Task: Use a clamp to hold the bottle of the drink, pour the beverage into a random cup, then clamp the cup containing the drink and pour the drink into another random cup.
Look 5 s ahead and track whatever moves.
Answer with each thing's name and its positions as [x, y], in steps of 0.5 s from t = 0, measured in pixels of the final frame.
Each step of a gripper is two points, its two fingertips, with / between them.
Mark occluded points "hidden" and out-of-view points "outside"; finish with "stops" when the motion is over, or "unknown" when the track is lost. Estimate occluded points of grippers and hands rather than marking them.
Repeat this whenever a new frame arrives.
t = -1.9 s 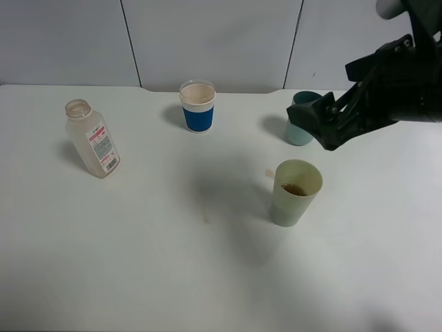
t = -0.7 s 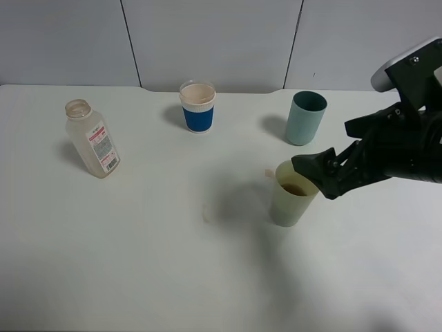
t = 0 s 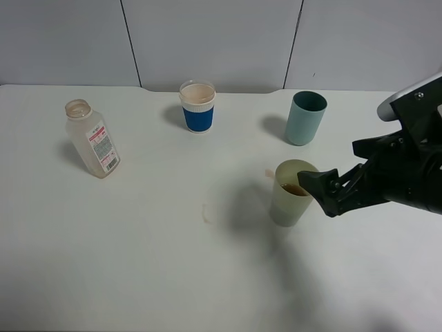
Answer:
pale green cup: [295, 192] [295, 192] [295, 192] [295, 192] [295, 192] [292, 192] [288, 192] [288, 187] [305, 158] [334, 132] [362, 120]
black robot gripper: [298, 174]/[353, 144] [297, 191]/[350, 161] [300, 214]/[352, 189] [284, 222]/[333, 195] [271, 226]/[317, 197] [266, 221]/[310, 196] [263, 214]/[305, 194] [264, 202]/[304, 187] [277, 172]/[318, 162] [302, 144]/[343, 139] [326, 130]/[367, 128]

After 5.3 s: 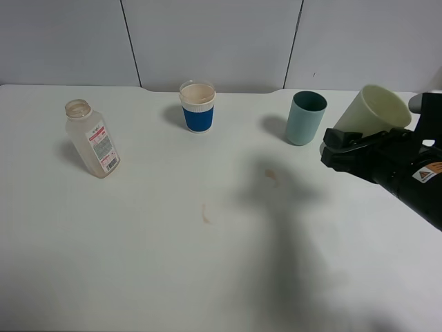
pale green cup: [364, 123] [330, 117] [296, 111] [291, 99] [339, 85] [393, 75] [395, 69] [379, 65] [368, 64] [356, 63] [359, 61]
black robot gripper: [326, 131]/[366, 130] [294, 128]/[336, 123] [262, 125]/[305, 117] [257, 117]/[303, 104] [308, 102]/[351, 91] [366, 82]/[404, 81] [369, 71]/[406, 75] [354, 67]/[391, 70] [344, 72]/[380, 65] [333, 77]/[370, 59] [338, 80]/[371, 56]

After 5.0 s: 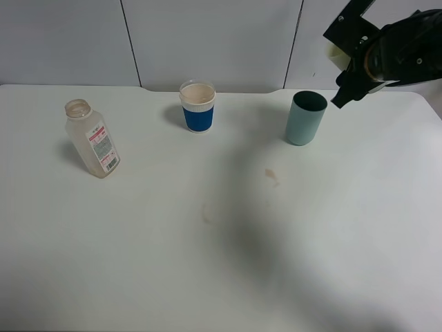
pale green cup: [359, 61] [362, 58] [363, 56] [366, 54] [368, 53] [369, 52] [370, 52] stops
black robot gripper: [338, 80]/[372, 55] [345, 79]/[373, 48] [348, 79]/[374, 44] [351, 79]/[375, 40] [354, 79]/[377, 37] [357, 80]/[378, 35] [359, 80]/[378, 34] [360, 80]/[377, 33] [361, 80]/[377, 33] [364, 81]/[376, 33] [367, 80]/[375, 32]

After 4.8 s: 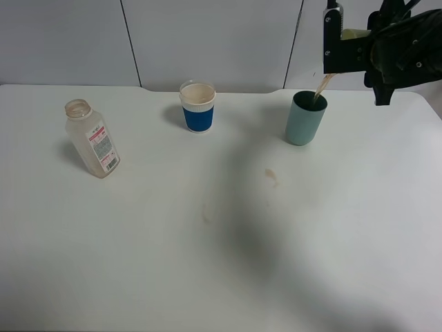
pale green cup: [372, 53] [374, 50] [376, 44] [338, 42] [280, 37] [225, 41] [235, 94] [241, 127] [243, 155] [242, 167] [241, 168]
black robot gripper: [366, 81]/[374, 33] [367, 79]/[377, 31] [353, 63]/[386, 36] [313, 56]/[353, 40] [258, 43]/[299, 38] [203, 62]/[245, 46] [206, 115]/[252, 100] [213, 144]/[258, 130] [220, 171]/[260, 157] [222, 181]/[259, 168] [222, 182]/[258, 167]

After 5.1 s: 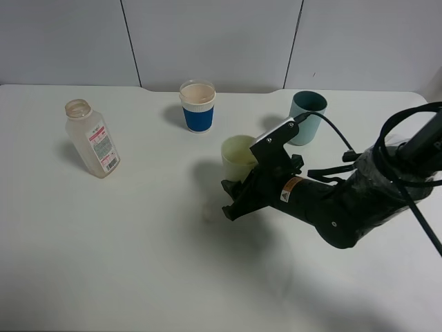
black robot gripper: [222, 182]/[258, 167] [221, 182]/[259, 167] [215, 187]/[263, 163] [215, 168]/[262, 140] [235, 110]/[288, 79] [311, 40]/[363, 20] [376, 6]/[423, 0] outside outside outside outside

